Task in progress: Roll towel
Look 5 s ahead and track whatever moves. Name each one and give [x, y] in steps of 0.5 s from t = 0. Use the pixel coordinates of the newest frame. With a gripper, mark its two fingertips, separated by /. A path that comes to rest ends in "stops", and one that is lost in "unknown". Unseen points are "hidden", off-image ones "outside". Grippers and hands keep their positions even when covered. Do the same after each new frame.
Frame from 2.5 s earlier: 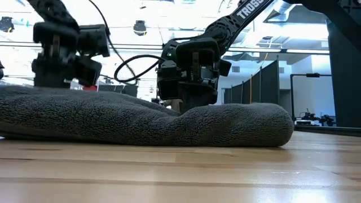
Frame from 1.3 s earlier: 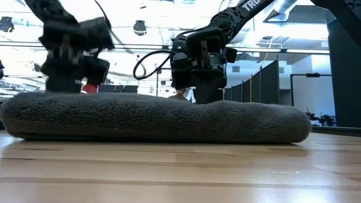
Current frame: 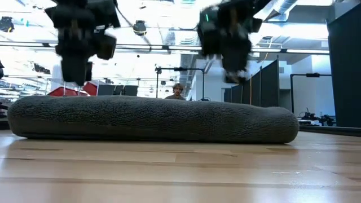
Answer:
rolled grey towel: [151, 120] [157, 120] [165, 120] [165, 120] [182, 120] [191, 120] [195, 120] stops
left gripper: [71, 82]/[82, 85] [86, 93]/[91, 92] [100, 110]/[95, 108] [103, 99]/[92, 95] [100, 84]/[81, 79] [98, 68]/[77, 67] [91, 46]/[68, 52] [59, 0]/[35, 26] [87, 28]/[59, 60] [100, 44]/[72, 76] [100, 49]/[71, 81]
right gripper: [232, 72]/[236, 83] [195, 83]/[208, 93] [175, 114]/[199, 113] [178, 111]/[208, 111] [196, 119]/[223, 115] [201, 91]/[235, 90] [212, 55]/[252, 61] [260, 24]/[296, 46] [259, 31]/[293, 61] [257, 31]/[286, 62] [256, 32]/[285, 62]

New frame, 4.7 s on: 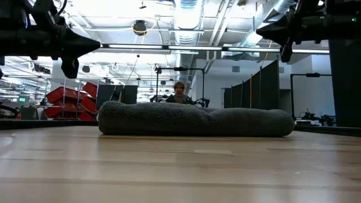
left gripper: [100, 45]/[72, 78] [100, 52]/[70, 84] [100, 55]/[69, 86] [100, 55]/[69, 86] [100, 55]/[69, 86] [100, 54]/[69, 86] [96, 49]/[68, 85] [86, 41]/[71, 74] [88, 42]/[75, 69] [91, 45]/[75, 71] [91, 46]/[74, 72]
right gripper: [256, 32]/[285, 62] [256, 32]/[285, 62] [268, 28]/[295, 57] [283, 29]/[303, 54] [280, 50]/[302, 74] [280, 52]/[302, 77] stops

